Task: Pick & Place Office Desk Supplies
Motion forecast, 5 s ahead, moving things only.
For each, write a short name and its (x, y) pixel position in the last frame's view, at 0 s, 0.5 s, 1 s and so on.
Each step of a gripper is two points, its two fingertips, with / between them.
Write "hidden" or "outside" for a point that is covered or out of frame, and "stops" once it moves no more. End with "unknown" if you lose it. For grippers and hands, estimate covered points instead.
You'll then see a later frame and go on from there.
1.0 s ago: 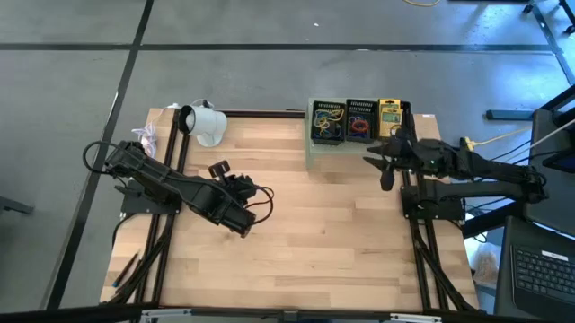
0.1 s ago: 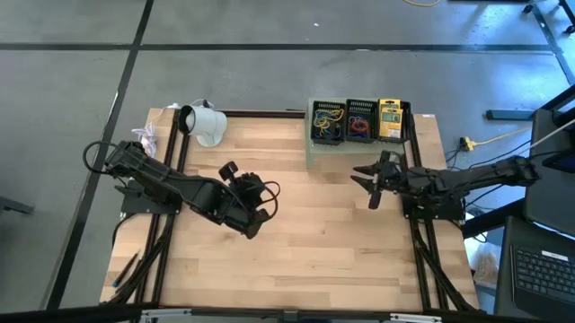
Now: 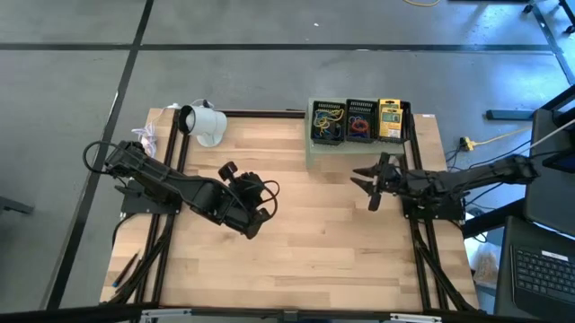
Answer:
robot's left gripper: (259, 181)/(263, 187) (262, 177)/(266, 182) (252, 172)/(255, 177) (253, 176)/(251, 183) (247, 148)/(247, 153) (243, 149)/(242, 154) (241, 149)/(242, 153) (237, 151)/(237, 156) (231, 143)/(233, 147) (236, 156)/(236, 160) (237, 160)/(237, 165)

